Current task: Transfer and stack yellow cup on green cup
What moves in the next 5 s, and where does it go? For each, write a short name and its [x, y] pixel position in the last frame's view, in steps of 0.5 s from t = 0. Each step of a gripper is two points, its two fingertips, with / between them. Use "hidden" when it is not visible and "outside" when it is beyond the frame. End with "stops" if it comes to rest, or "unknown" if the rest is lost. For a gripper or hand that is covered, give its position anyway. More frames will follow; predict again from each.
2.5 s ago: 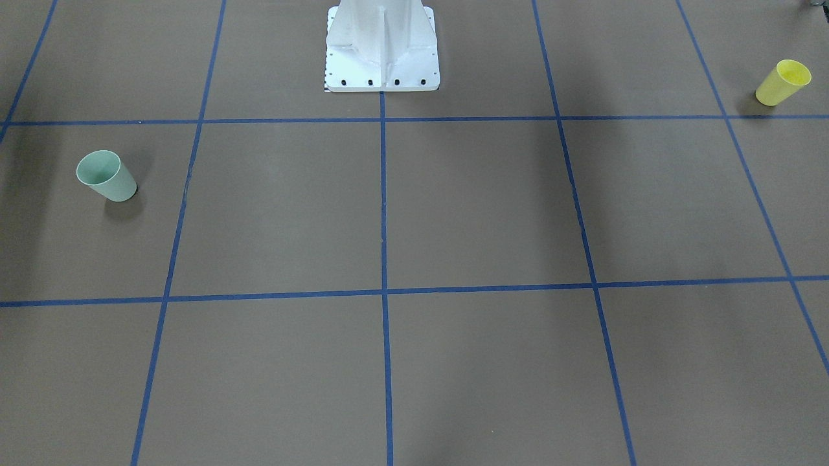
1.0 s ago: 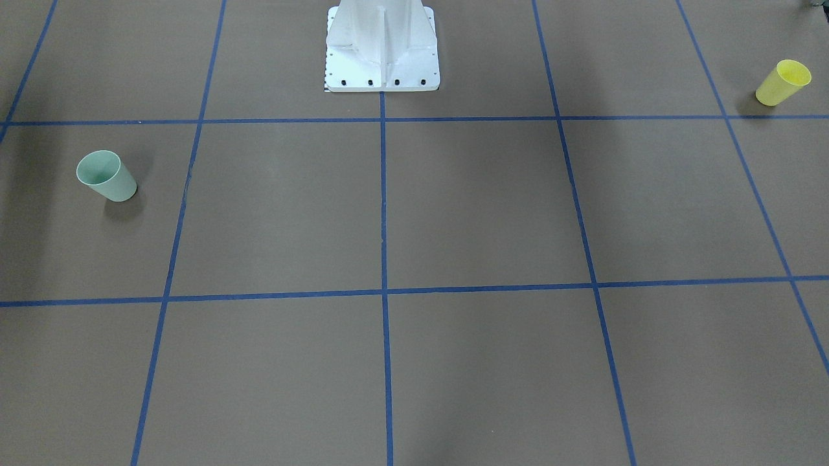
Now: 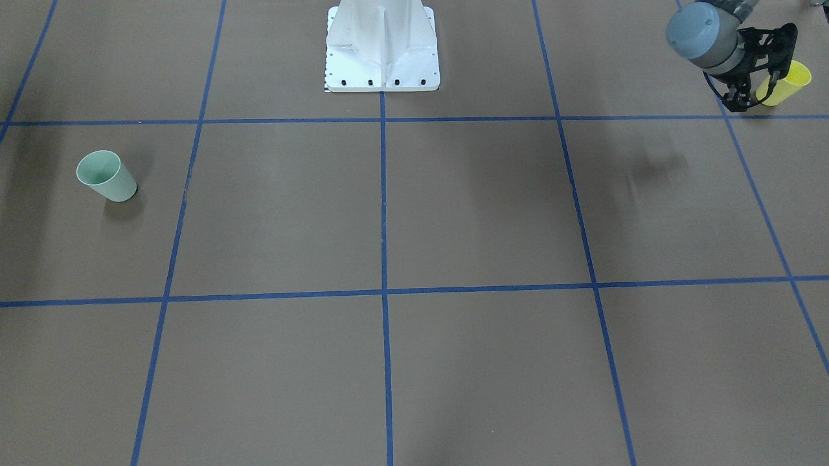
robot's left gripper: [760, 60]/[750, 102] [758, 62]/[764, 99] [759, 70]/[773, 103] [765, 76]/[781, 107] [772, 71]/[790, 101] [784, 72]/[801, 98] [805, 64]/[816, 87] outside outside outside [729, 319]/[687, 327]

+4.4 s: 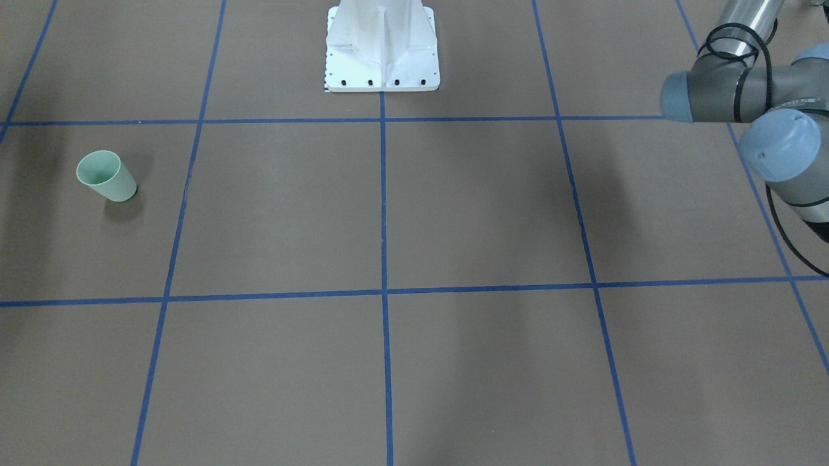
yellow cup: hidden hidden hidden [518, 230] [464, 200] [410, 169] [381, 155] [373, 153] [367, 154] stops
robot's left gripper: outside [769, 317]/[729, 332] [617, 300]/[576, 291] [515, 248]/[481, 224] [444, 210]/[417, 181] [396, 183]/[372, 155] [383, 177]/[359, 148] [368, 177]/[345, 147] [366, 177]/[342, 147] [360, 175]/[336, 144] [359, 175]/[336, 144]
robot's right gripper: outside outside outside [122, 254]/[68, 258] [283, 212]/[233, 219] [345, 184]/[295, 194] [362, 176]/[312, 186] [369, 173]/[322, 182] [366, 171]/[328, 178] [360, 172]/[336, 177] [353, 173]/[341, 175]

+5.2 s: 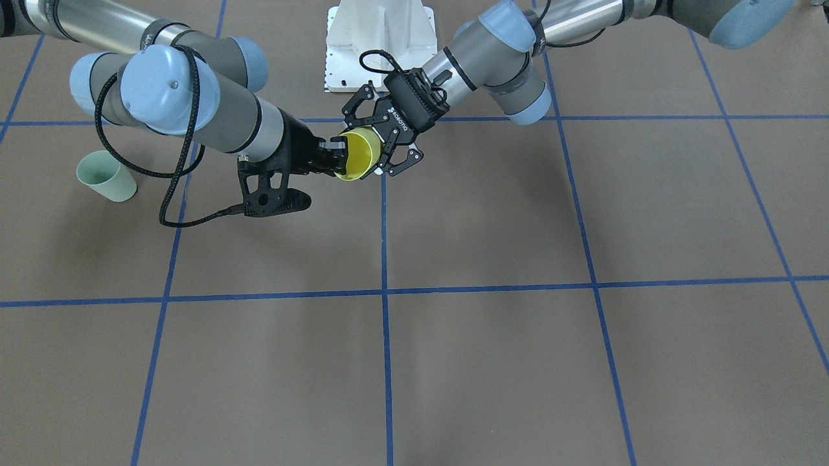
yellow cup: [359, 154] [338, 170] [318, 186] [257, 189] [162, 180] [67, 172] [62, 160] [77, 146] [81, 149] [82, 153] [84, 157]
robot's left gripper: [359, 175]/[335, 144] [367, 179]/[335, 138] [374, 188]/[339, 147] [421, 215]/[381, 179] [534, 252]/[488, 224] [667, 260]/[617, 237] [711, 257]/[659, 235] stops
robot's right gripper: [349, 172]/[342, 174] [342, 169]/[340, 169] [328, 177]/[326, 177] [223, 235]/[221, 236] [83, 239]/[81, 240] [23, 183]/[20, 183] [40, 159]/[38, 160] [54, 151]/[52, 151] [57, 154]/[55, 154] [59, 160]/[57, 161] [59, 163]/[57, 164]

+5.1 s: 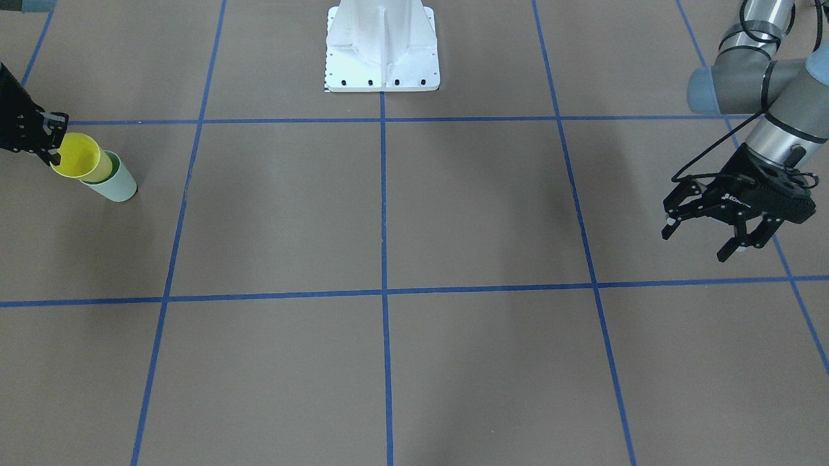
yellow cup: [84, 158] [101, 170] stops
robot's left gripper: [716, 258]/[665, 237] [717, 260]/[666, 239] [788, 266]/[732, 246] outside outside outside outside outside stops
robot's right gripper: [59, 164]/[57, 164] [70, 164]/[51, 166] [57, 166]/outside outside outside outside outside outside outside stops

